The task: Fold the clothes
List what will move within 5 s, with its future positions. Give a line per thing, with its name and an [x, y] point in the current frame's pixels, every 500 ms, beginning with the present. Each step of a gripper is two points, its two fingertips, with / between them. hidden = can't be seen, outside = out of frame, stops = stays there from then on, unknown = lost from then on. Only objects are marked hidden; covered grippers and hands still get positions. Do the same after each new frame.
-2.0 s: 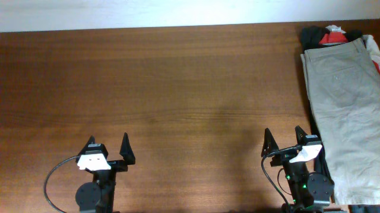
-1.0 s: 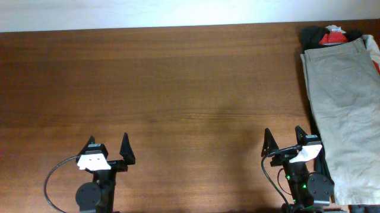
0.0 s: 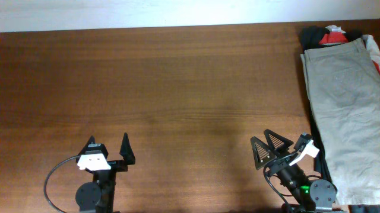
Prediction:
khaki shorts: [350, 120] [350, 120] [350, 120] [350, 120] [350, 120] hidden hidden hidden [183, 117] stops
robot's left gripper: [94, 137]/[125, 134] [94, 137]/[125, 133] [94, 137]/[125, 133] [94, 137]/[125, 133] [94, 137]/[125, 133] [94, 137]/[125, 133] [94, 137]/[125, 133] [94, 137]/[125, 133] [94, 137]/[125, 133] [96, 134]/[127, 133] [114, 106]/[142, 111]
robot's right gripper: [253, 138]/[265, 130] [283, 73]/[313, 80] [297, 63]/[326, 63] [306, 69]/[316, 69] [312, 68]/[312, 68] [322, 22]/[322, 22] [142, 86]/[142, 86] [156, 87]/[176, 83] [268, 72]/[295, 85] [302, 73]/[328, 91] [302, 73]/[327, 91]

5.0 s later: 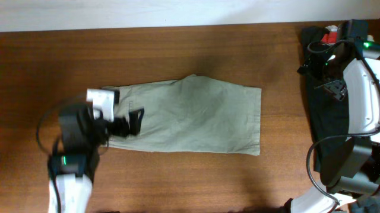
khaki shorts: [183, 117] [183, 117] [183, 117] [184, 117] [187, 117] [186, 116] [161, 111] [187, 114] [201, 113] [197, 111] [143, 110]
robot's left gripper: [114, 106]/[142, 111] [75, 110]/[102, 103] [94, 124]/[115, 117] [110, 119]/[124, 116] [117, 119]/[117, 119] [114, 120]/[114, 120] [96, 95]/[96, 95] [157, 96]/[157, 96] [184, 91]/[184, 91] [157, 88]/[157, 88] [109, 84]/[109, 84]

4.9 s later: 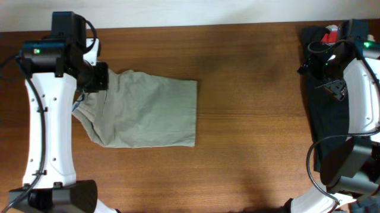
khaki shorts: [139, 109] [159, 110] [176, 110] [188, 109] [193, 109] [195, 109] [195, 109] [195, 109] [195, 109] [195, 109] [181, 103]
robot's left gripper: [99, 84]/[99, 84] [154, 84]/[154, 84] [187, 93]/[187, 93] [204, 98]/[204, 98] [220, 111]/[230, 115] [214, 111]/[214, 111] [229, 116]/[229, 116] [227, 97]/[227, 97] [189, 63]/[214, 72] [138, 91]/[159, 90] [166, 96]/[170, 96]

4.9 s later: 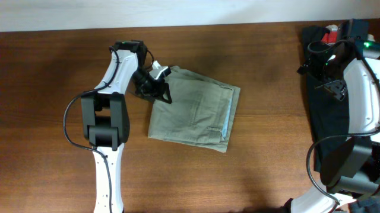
khaki shorts: [195, 109] [124, 77] [91, 62] [74, 57] [70, 60] [69, 60] [62, 61] [49, 62] stops
robot's left gripper: [163, 100]/[172, 100] [118, 77]/[118, 77] [42, 102]/[42, 102] [64, 85]/[65, 80] [60, 77]/[60, 77] [118, 57]/[118, 57] [100, 57]/[100, 57] [84, 59]/[92, 58] [76, 23]/[105, 20] [77, 29]/[106, 25] [77, 29]/[106, 25]
robot's right gripper: [302, 73]/[327, 91] [302, 73]/[327, 91] [302, 73]/[327, 91] [302, 73]/[327, 91] [302, 73]/[327, 91] [302, 73]/[327, 91] [302, 73]/[327, 91] [302, 73]/[327, 91] [301, 70]/[325, 88] [259, 90]/[289, 96] [272, 96]/[307, 98]

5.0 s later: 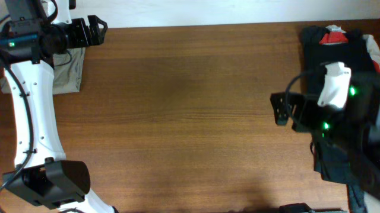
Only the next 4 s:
robot's left gripper: [77, 29]/[106, 25] [78, 29]/[107, 26] [77, 29]/[107, 26] [77, 29]/[107, 26] [76, 30]/[106, 27] [84, 85]/[118, 84] [92, 122]/[126, 124] [87, 138]/[120, 134] [87, 138]/[119, 134]
robot's right gripper: [272, 96]/[307, 98] [272, 126]/[302, 125] [267, 127]/[294, 126] stops

